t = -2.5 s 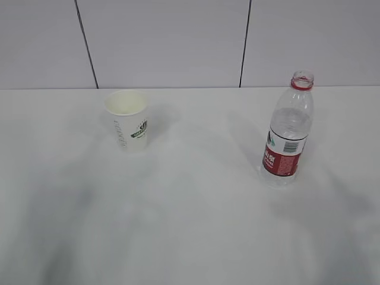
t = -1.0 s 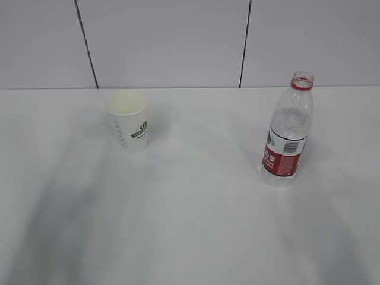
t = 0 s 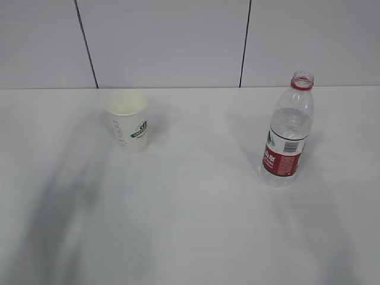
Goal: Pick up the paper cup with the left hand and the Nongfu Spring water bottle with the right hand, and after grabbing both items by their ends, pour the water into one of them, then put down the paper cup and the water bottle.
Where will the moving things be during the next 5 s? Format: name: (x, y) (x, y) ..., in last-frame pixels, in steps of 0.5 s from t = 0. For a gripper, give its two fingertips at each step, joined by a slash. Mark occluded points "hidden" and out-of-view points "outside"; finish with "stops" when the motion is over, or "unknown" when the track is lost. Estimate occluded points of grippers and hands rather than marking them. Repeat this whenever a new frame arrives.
robot's left gripper: outside outside outside outside outside/(11, 70) outside/(25, 130) outside/(31, 158) (14, 187)/(44, 192) (32, 185)/(57, 194) (34, 186)/(57, 194) (41, 173)/(63, 182)
robot's right gripper: outside outside outside outside (370, 100)/outside (362, 119)/outside (338, 145)/(371, 137) (330, 187)/(361, 180) (321, 193)/(351, 184) (316, 198)/(345, 184) (314, 190)/(343, 174)

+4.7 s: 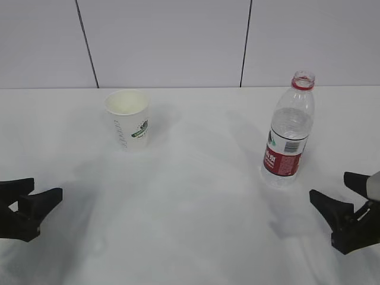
clear water bottle with red label: (288, 131) (288, 131) (288, 131) (288, 131) (288, 131) (289, 128) (289, 126) (292, 122) (297, 116) (306, 110) (329, 104)
robot's left gripper: (34, 186)/(58, 194) (40, 166)/(63, 174) (39, 165)/(70, 177) stops
robot's right gripper: (315, 196)/(344, 180) (313, 182)/(343, 168) (304, 161)/(338, 147) (288, 178)/(318, 166) (282, 160)/(310, 149) (275, 146)/(302, 135) (261, 150)/(286, 140) (257, 150)/(276, 140) (260, 154)/(278, 144) (272, 138)/(293, 126) (293, 135)/(317, 122)

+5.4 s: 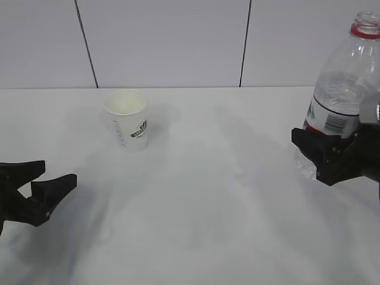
robot's left gripper: (45, 168)/(72, 179) (56, 143)/(81, 156) (81, 129)/(102, 141) (86, 139)/(107, 147) (85, 131)/(106, 139) (92, 133)/(115, 145) (109, 135)/(134, 145) (112, 129)/(137, 138) (123, 128)/(147, 135) (126, 122)/(148, 128) (128, 123)/(148, 129)

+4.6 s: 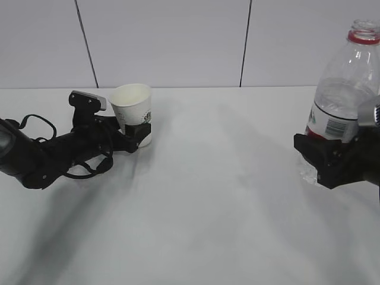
white paper cup with green logo: (133, 115) (131, 116) (119, 116) (107, 127) (101, 137) (98, 133) (99, 130) (110, 151) (124, 166) (146, 177) (170, 179)
clear water bottle with red label: (340, 106) (341, 105) (341, 105) (341, 105) (337, 108) (334, 111) stops
robot's left gripper: (127, 122)/(148, 128) (126, 123)/(147, 129) (113, 125)/(134, 131) (105, 134)/(127, 141) (101, 149)/(122, 160) (96, 135)/(117, 151) (103, 137)/(122, 157) (116, 158)/(130, 184) (128, 171)/(140, 201) (150, 184)/(160, 219) (163, 182)/(175, 217)
robot's right gripper: (298, 139)/(323, 127) (300, 138)/(324, 126) (300, 138)/(324, 126) (300, 138)/(324, 126) (297, 141)/(321, 128) (294, 144)/(317, 130) (292, 147)/(315, 132) stops

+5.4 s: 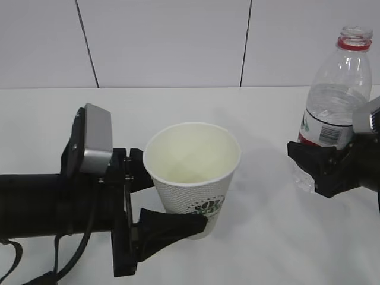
white paper cup with green logo: (192, 178) (217, 194) (230, 193) (241, 193) (243, 199) (241, 195) (242, 182) (243, 168) (244, 158) stops
clear water bottle with red label: (332, 112) (332, 112) (332, 112) (332, 112) (327, 110) (321, 95) (316, 78) (321, 66) (326, 54) (325, 47) (324, 43)
robot's left gripper: (188, 179)/(201, 218) (220, 206)/(234, 247) (230, 190)/(245, 231) (231, 193)/(245, 236) (232, 201)/(245, 245) (232, 194)/(245, 237) (231, 187)/(247, 225) (232, 168)/(249, 204) (234, 164)/(251, 199) (235, 164)/(251, 199) (235, 167)/(251, 203)
robot's right gripper: (291, 147)/(314, 133) (291, 147)/(314, 133) (291, 147)/(314, 133) (291, 147)/(314, 133) (285, 146)/(307, 130) (278, 129)/(299, 110) (274, 118)/(294, 97) (284, 108)/(304, 82) (290, 98)/(311, 69) (293, 89)/(312, 57) (297, 85)/(315, 50)

